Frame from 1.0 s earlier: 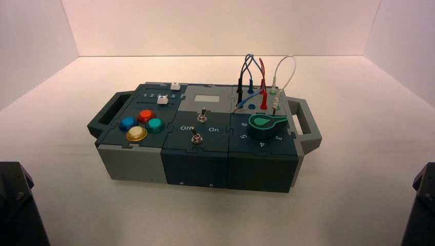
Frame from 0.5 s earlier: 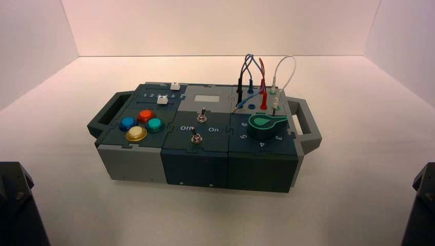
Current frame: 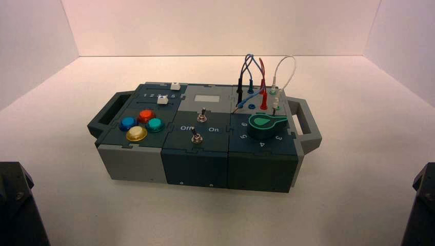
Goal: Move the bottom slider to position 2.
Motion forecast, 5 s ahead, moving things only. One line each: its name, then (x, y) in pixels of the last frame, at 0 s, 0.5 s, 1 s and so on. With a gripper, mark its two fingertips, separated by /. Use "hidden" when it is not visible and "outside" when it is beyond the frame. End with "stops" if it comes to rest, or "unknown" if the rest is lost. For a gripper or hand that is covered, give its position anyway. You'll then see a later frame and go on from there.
white slider knob: (162, 100) (162, 100) (162, 100) (162, 100) (162, 100) (162, 100) (162, 100) (162, 100) (160, 100) (155, 99) (149, 99)
robot's left gripper: outside outside (71, 6)/(71, 6) (78, 25)/(78, 25) (71, 29)/(71, 29) (67, 30)/(67, 30) (68, 31)/(68, 31) (68, 33)/(68, 33) (68, 35)/(68, 35) (69, 40)/(69, 40) (69, 41)/(69, 41)
robot's right gripper: outside outside (306, 1)/(307, 1) (259, 25)/(259, 25) (216, 46)/(216, 46) (187, 73)/(187, 73) (182, 86)/(182, 86) (177, 94)/(178, 94) (175, 98)/(175, 98) (163, 98)/(163, 98) (155, 99)/(155, 99)

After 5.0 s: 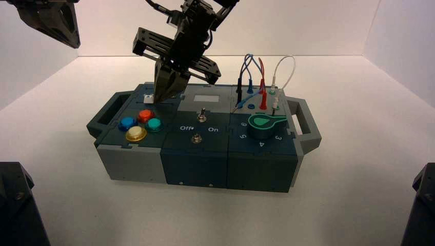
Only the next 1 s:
robot's right gripper: (155, 99)/(155, 99) (153, 98)/(153, 99) (164, 94)/(164, 94)

